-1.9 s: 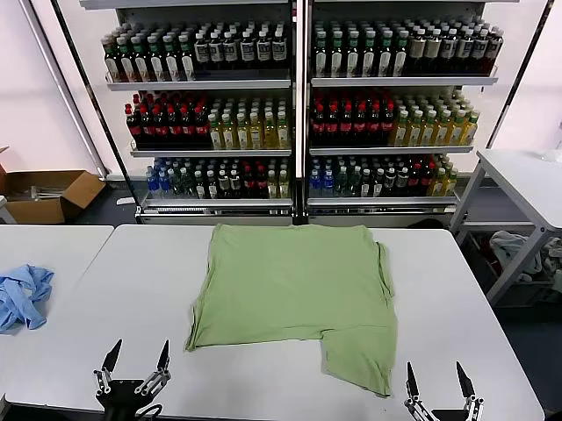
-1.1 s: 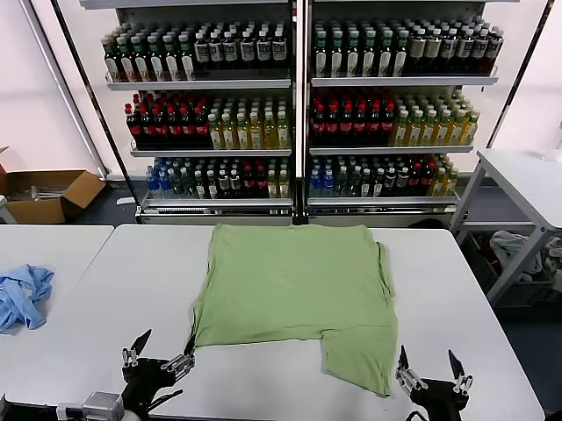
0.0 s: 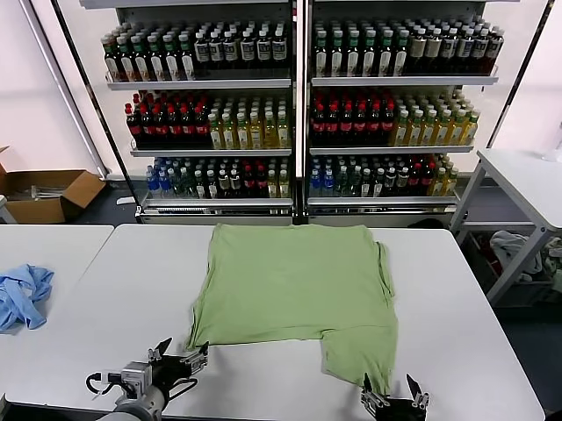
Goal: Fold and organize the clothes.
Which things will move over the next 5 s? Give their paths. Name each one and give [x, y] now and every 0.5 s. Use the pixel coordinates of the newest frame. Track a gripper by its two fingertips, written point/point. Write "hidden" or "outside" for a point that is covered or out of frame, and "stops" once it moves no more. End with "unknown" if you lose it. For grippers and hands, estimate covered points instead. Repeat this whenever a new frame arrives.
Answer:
green shirt: [297, 292] [297, 292] [298, 292] [298, 292] [295, 298] [296, 294] [296, 284] [296, 280] stops
robot's left gripper: [174, 338]/[210, 341] [181, 337]/[210, 339] [199, 338]/[208, 339] [193, 331]/[195, 331] [182, 344]/[185, 344] [194, 314]/[196, 314] [203, 286]/[205, 286] [208, 275]/[210, 275] [203, 276]/[205, 276] [193, 275]/[207, 277] [175, 272]/[211, 277]
robot's right gripper: [403, 381]/[363, 380] [390, 381]/[367, 380] [382, 380]/[379, 379] [393, 375]/[390, 374] [408, 371]/[405, 371] [399, 335]/[396, 336] [384, 289]/[381, 290] [369, 265]/[367, 266] [370, 263]/[367, 264] [377, 258]/[363, 263] [394, 254]/[359, 262]

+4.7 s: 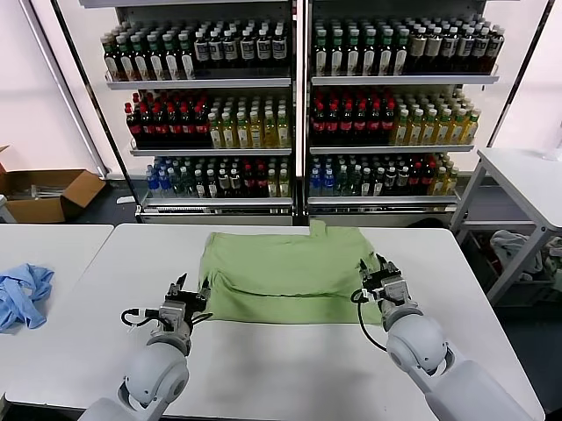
green shirt: [294, 277] [294, 277] [294, 277] [294, 277] [294, 277] [294, 278] [295, 278] [295, 284] [295, 301] [293, 332] [292, 340]
robot's left gripper: [185, 274]/[207, 277] [177, 277]/[214, 282] [187, 299]/[223, 304] [183, 309]/[217, 312] [183, 304]/[215, 306] [191, 301]/[212, 302] [201, 305]/[205, 305] [199, 309]/[201, 309] [185, 335]/[187, 335] [169, 376]/[171, 376] [159, 369]/[183, 373]
robot's right gripper: [383, 252]/[360, 258] [401, 267]/[365, 276] [409, 304]/[374, 311] [411, 315]/[378, 321] [406, 316]/[373, 322] [393, 313]/[373, 317] [385, 312]/[381, 313] [391, 315]/[389, 316] [396, 346]/[393, 347] [402, 380]/[399, 381] [417, 382]/[390, 389]

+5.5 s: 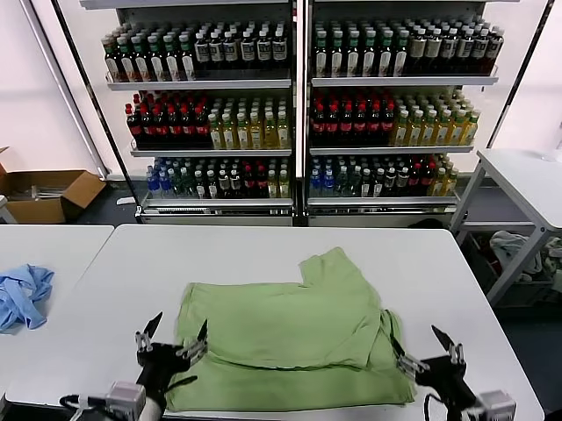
green shirt: [292, 340] [292, 340] [292, 340] [292, 340] [292, 340] [292, 339] [291, 339] [290, 339] [289, 339] [289, 346] [290, 355]
robot's left gripper: [166, 308]/[209, 314] [177, 276]/[213, 280] [174, 270]/[207, 274] [171, 278]/[202, 281] [174, 284]/[204, 288] [186, 290]/[202, 292] [196, 293]/[197, 293] [194, 279]/[196, 279] [187, 284]/[189, 285] [185, 307]/[187, 308] [188, 327]/[191, 328]
robot's right gripper: [424, 311]/[385, 319] [384, 254]/[354, 262] [357, 237]/[331, 246] [356, 238]/[331, 248] [354, 249]/[328, 259] [344, 261]/[328, 268] [339, 267]/[336, 268] [350, 258]/[348, 259] [366, 268]/[364, 269] [373, 293]/[371, 295] [382, 320]/[380, 321]

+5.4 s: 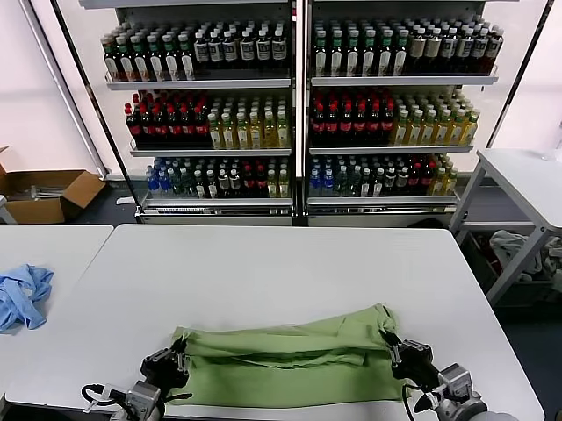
green shirt: [290, 362] [290, 363] [290, 363] [291, 363] [291, 363] [291, 363] [291, 363] [290, 362] [267, 353] [194, 343] [177, 341]
robot's left gripper: [186, 336]/[188, 337] [182, 344]/[185, 346] [165, 336]/[189, 345] [156, 331]/[196, 341] [161, 342]/[201, 342] [167, 363]/[204, 359] [182, 365]/[205, 361] [195, 362]/[198, 361] [159, 330]/[163, 330] [66, 301]/[70, 300] [151, 298]/[154, 298]
robot's right gripper: [382, 336]/[380, 337] [386, 349]/[383, 350] [418, 338]/[394, 341] [460, 312]/[417, 314] [488, 300]/[444, 300] [501, 294]/[456, 293] [502, 294]/[457, 293] [498, 291]/[453, 290] [491, 288]/[445, 287] [488, 284]/[443, 283] [486, 283]/[441, 282]

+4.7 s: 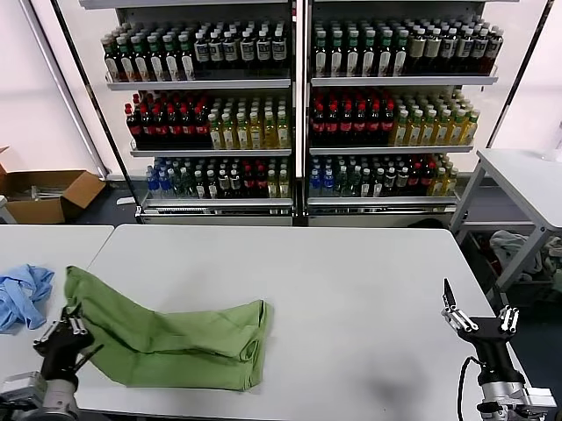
green shirt: [164, 339] [186, 342] [208, 346] [215, 347] [219, 347] [221, 347] [222, 347] [219, 346] [212, 342] [205, 338] [175, 327]
robot's left gripper: [80, 297]/[84, 296] [190, 302]/[194, 302] [242, 318]/[244, 319] [249, 320]/[260, 324] [238, 299]/[273, 313] [174, 313]/[212, 319] [148, 334]/[185, 332] [153, 343]/[185, 339] [173, 343]/[184, 342] [153, 313]/[157, 313] [83, 260]/[88, 260]
robot's right gripper: [489, 283]/[444, 282] [484, 282]/[439, 282] [482, 283]/[437, 282] [480, 284]/[436, 283] [480, 283]/[435, 283] [481, 283]/[437, 284] [482, 284]/[437, 285] [482, 285]/[437, 285] [480, 284]/[436, 284] [476, 280]/[432, 281] [472, 279]/[429, 279]

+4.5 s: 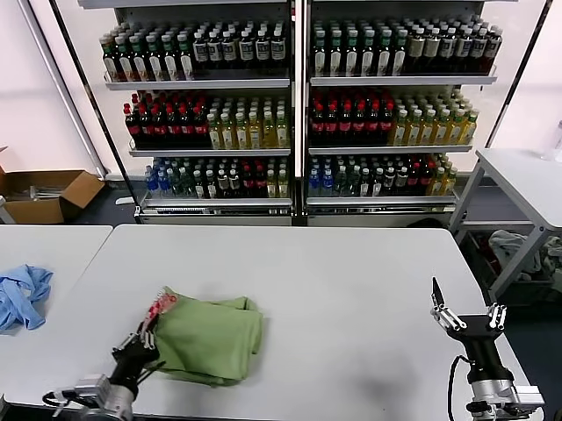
green shirt: [205, 338] [175, 327] [145, 316] [180, 324] [202, 329] [202, 329] [202, 329] [201, 325] [213, 324] [252, 320] [278, 317]
robot's left gripper: [153, 313]/[157, 313] [83, 260]/[88, 260] [184, 298]/[188, 299] [240, 296]/[258, 303] [216, 254]/[256, 268] [183, 257]/[227, 268] [176, 264]/[221, 274] [174, 267]/[219, 277] [170, 268]/[216, 277] [174, 271]/[219, 280] [180, 278]/[224, 288]
robot's right gripper: [476, 280]/[432, 281] [472, 279]/[429, 279] [473, 280]/[430, 281] [462, 279]/[420, 281] [400, 281]/[364, 286] [299, 317]/[267, 330] [269, 331]/[241, 344] [253, 331]/[243, 335] [256, 327]/[253, 328] [314, 312]/[311, 313] [368, 299]/[346, 306]

